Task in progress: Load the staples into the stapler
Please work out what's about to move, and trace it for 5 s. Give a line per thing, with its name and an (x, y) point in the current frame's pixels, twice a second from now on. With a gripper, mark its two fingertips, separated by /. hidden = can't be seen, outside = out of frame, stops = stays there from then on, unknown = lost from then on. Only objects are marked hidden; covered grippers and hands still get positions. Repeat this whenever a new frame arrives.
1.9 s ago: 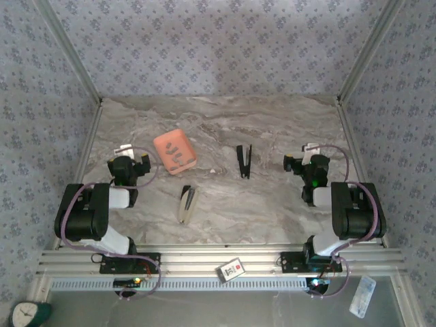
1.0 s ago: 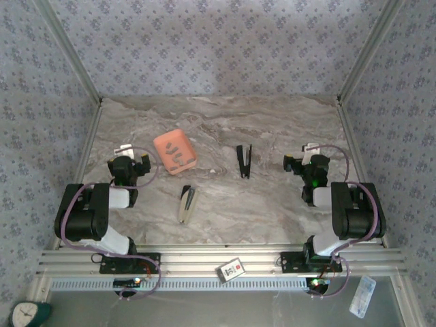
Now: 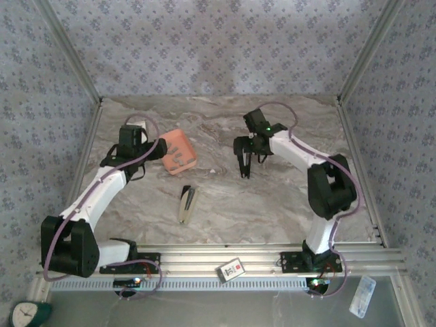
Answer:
black stapler: (244, 161) (244, 161) (245, 162) (242, 165) (232, 166) (230, 163) (232, 173) (230, 179) (230, 183) stops
robot's left gripper: (144, 148)/(162, 144) (147, 151)/(164, 147) (149, 152)/(166, 149) (175, 143)/(190, 144) (210, 154)/(222, 160) (221, 152)/(227, 156) (225, 159)/(228, 163) (223, 168)/(224, 174) (224, 172)/(225, 177) (225, 173)/(226, 179) (227, 172)/(228, 185)
robot's right gripper: (240, 149)/(261, 149) (236, 158)/(255, 157) (239, 160)/(249, 160) (234, 164)/(242, 160) (227, 167)/(234, 162) (226, 166)/(233, 160) (227, 170)/(243, 156) (238, 182)/(247, 164) (233, 189)/(236, 173) (233, 181)/(234, 176) (233, 182)/(235, 175)

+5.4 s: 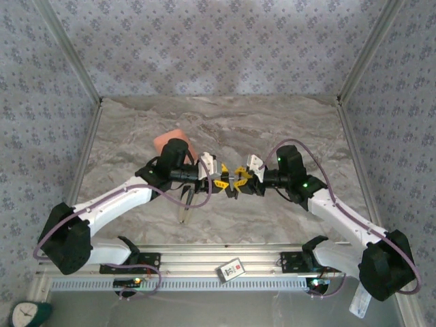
black stapler: (230, 184) (232, 184) (228, 185) (227, 186) (228, 186) (226, 178) (219, 164) (213, 151) (208, 151) (213, 159) (227, 164)
robot's left gripper: (227, 173)/(228, 185) (228, 178)/(228, 179) (222, 177)/(223, 182) (223, 180)/(223, 184) (224, 181)/(225, 185) (214, 166)/(214, 171) (198, 142)/(199, 146) (193, 129)/(195, 133) (198, 133)/(199, 138) (206, 141)/(207, 146) (195, 126)/(206, 144)
robot's right gripper: (233, 183)/(235, 176) (234, 185)/(237, 173) (236, 175)/(245, 168) (235, 187)/(243, 171) (232, 191)/(234, 179) (249, 180)/(250, 175) (249, 178)/(251, 173) (242, 181)/(247, 171) (233, 173)/(239, 157) (210, 169)/(212, 151) (217, 157)/(220, 154)

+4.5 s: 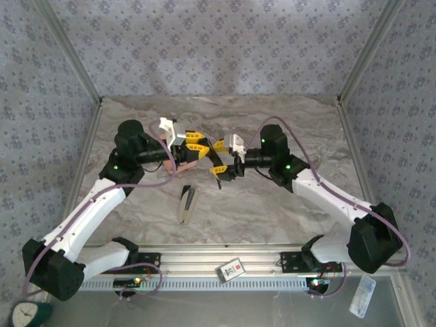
black stapler: (213, 159) (227, 164) (240, 168) (247, 169) stops
beige stapler: (187, 204) (187, 204) (187, 204) (187, 204) (187, 204) (187, 204) (189, 201) (195, 193) (202, 183) (205, 179) (213, 182)
robot's left gripper: (206, 141)/(207, 146) (195, 126)/(206, 144) (173, 148)/(190, 153) (162, 181)/(179, 181) (166, 193)/(183, 192) (178, 200)/(197, 203) (184, 203)/(193, 205) (198, 182)/(205, 187) (200, 181)/(207, 186) (203, 178)/(209, 184) (198, 172)/(214, 184)
robot's right gripper: (210, 169)/(212, 151) (217, 157)/(219, 154) (241, 156)/(246, 156) (245, 155)/(250, 155) (239, 150)/(251, 151) (235, 149)/(249, 150) (240, 160)/(253, 160) (230, 172)/(241, 171) (213, 172)/(223, 170) (210, 172)/(219, 171) (212, 173)/(216, 172)

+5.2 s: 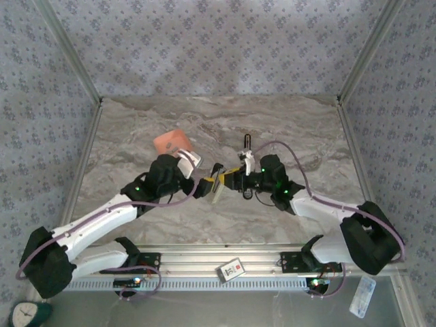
beige stapler: (217, 183) (223, 192) (222, 192) (220, 191) (216, 190) (216, 191) (217, 191) (217, 189) (215, 180) (214, 174) (207, 159)
robot's left gripper: (195, 166)/(212, 180) (210, 176)/(215, 196) (218, 183)/(218, 199) (219, 187)/(219, 190) (212, 183)/(213, 188) (213, 188)/(214, 193) (215, 189)/(215, 193) (213, 181)/(214, 186) (198, 162)/(199, 167) (198, 149)/(199, 153) (195, 136)/(197, 141)
robot's right gripper: (221, 176)/(224, 174) (226, 193)/(227, 186) (226, 196)/(226, 189) (227, 196)/(227, 183) (222, 185)/(229, 179) (219, 197)/(224, 182) (222, 198)/(223, 186) (230, 192)/(231, 185) (239, 187)/(241, 181) (235, 192)/(237, 186) (233, 191)/(238, 182)

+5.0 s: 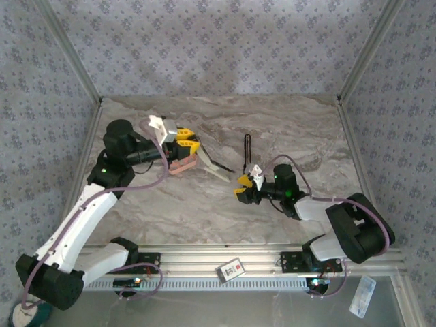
beige stapler: (207, 159) (206, 154) (211, 157) (213, 162) (241, 164) (270, 166) (272, 165) (270, 161) stops
pink tray of staples: (175, 151) (175, 151) (175, 151) (175, 151) (175, 151) (175, 151) (175, 151) (175, 151) (175, 152) (176, 152) (187, 158)
robot's left gripper: (195, 137)/(197, 141) (194, 133)/(196, 138) (202, 139)/(203, 145) (203, 143)/(205, 149) (187, 136)/(202, 152) (180, 151)/(198, 158) (180, 152)/(198, 158) (180, 155)/(198, 160) (180, 151)/(198, 155) (189, 155)/(205, 159) (209, 166)/(219, 170)
robot's right gripper: (233, 191)/(238, 182) (230, 179)/(236, 166) (209, 174)/(211, 156) (207, 169)/(208, 168) (240, 168)/(243, 166) (273, 165)/(278, 165) (270, 160)/(274, 161) (269, 158)/(274, 158) (266, 152)/(277, 153) (262, 152)/(275, 153) (263, 156)/(275, 157)

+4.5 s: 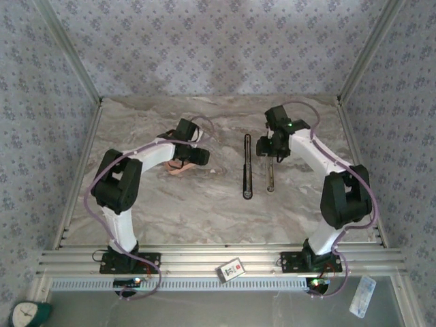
pink tray of staples: (176, 152) (187, 158) (198, 164) (206, 169) stops
robot's left gripper: (189, 155)/(205, 159) (209, 166)/(220, 170) (220, 185)/(229, 191) (199, 160)/(213, 166) (162, 158)/(178, 156) (154, 161)/(168, 156) (150, 162)/(164, 156) stops
robot's right gripper: (262, 152)/(275, 153) (263, 156)/(275, 157) (262, 156)/(273, 156) (247, 154)/(256, 150) (223, 160)/(229, 152) (214, 171)/(215, 163) (207, 175)/(207, 168) stops

